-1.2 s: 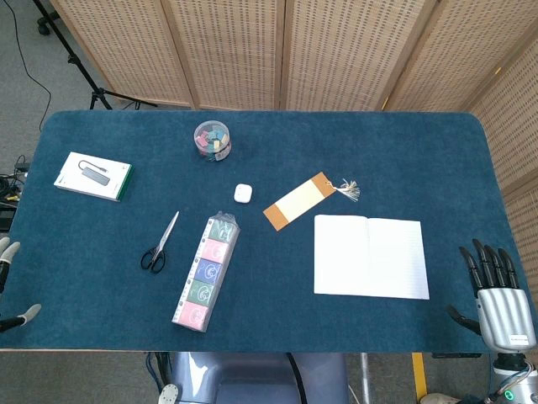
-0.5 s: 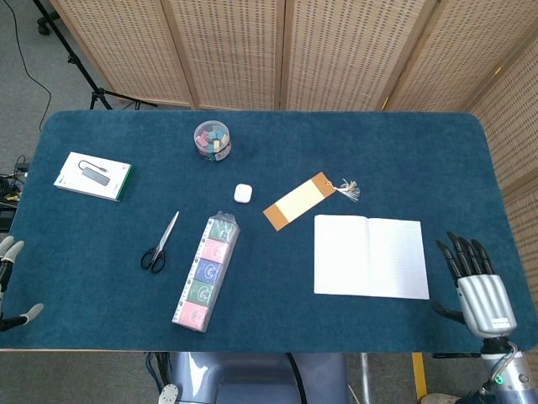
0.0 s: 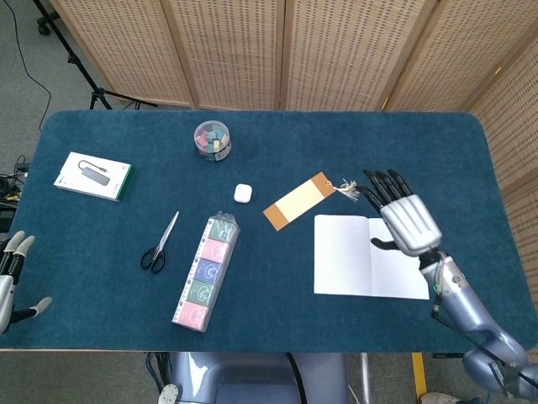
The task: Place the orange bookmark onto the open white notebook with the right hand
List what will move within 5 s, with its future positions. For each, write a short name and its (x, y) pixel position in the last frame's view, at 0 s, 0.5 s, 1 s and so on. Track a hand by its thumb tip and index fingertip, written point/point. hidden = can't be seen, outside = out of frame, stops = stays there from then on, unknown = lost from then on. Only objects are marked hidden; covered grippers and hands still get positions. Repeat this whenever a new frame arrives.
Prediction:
orange bookmark with tassel: (299, 201) (299, 201) (299, 201) (299, 201) (301, 203) (307, 201) (349, 198) (399, 221) (400, 240) (396, 245) (402, 249)
left robot hand: (50, 298)/(34, 237) (50, 292)/(33, 231) (48, 291)/(30, 231) (49, 290)/(31, 231) (48, 291)/(31, 231) (51, 292)/(35, 233) (57, 294)/(43, 235) (65, 298)/(55, 237) (67, 301)/(57, 239) stops
right robot hand: (372, 240)/(356, 187) (327, 212)/(304, 170) (305, 219)/(277, 181) (306, 218)/(283, 182) (307, 216)/(284, 184) (308, 214)/(287, 183) (341, 214)/(323, 192) (383, 235)/(370, 223) (387, 251)/(372, 247) (385, 254)/(370, 256) (391, 258)/(376, 262)

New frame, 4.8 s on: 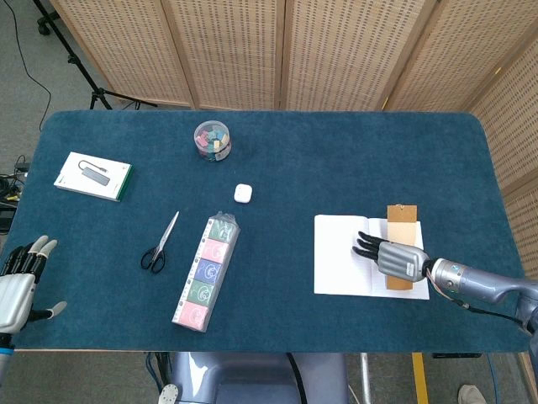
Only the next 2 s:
orange bookmark with tassel: (401, 247) (403, 252) (403, 253) (384, 256) (383, 256)
right robot hand: (390, 257)/(375, 259) (393, 261)/(378, 266) (393, 262)/(378, 267) (380, 264)/(363, 269) (380, 263)/(351, 260)

